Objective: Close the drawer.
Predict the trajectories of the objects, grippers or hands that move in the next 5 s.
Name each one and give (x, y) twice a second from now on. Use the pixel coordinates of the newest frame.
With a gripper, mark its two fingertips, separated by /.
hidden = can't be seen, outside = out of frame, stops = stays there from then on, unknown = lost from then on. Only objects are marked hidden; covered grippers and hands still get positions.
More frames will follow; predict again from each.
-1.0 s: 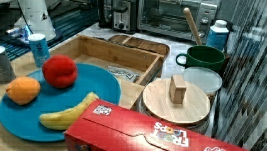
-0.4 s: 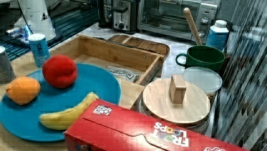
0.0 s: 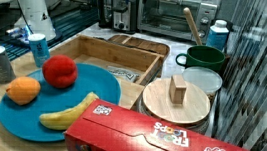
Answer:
wooden drawer: (106, 65) (106, 65) (106, 65) (106, 65) (106, 65) (106, 65) (100, 70) (91, 76) (86, 80) hidden hidden
robot gripper: outside outside (139, 28)/(140, 27) (134, 33)/(135, 31) (132, 39)/(133, 38) (130, 46)/(131, 45) (126, 52)/(128, 50) (123, 58)/(124, 56) (117, 63)/(119, 62) (110, 68)/(111, 66) (102, 73)/(103, 71)

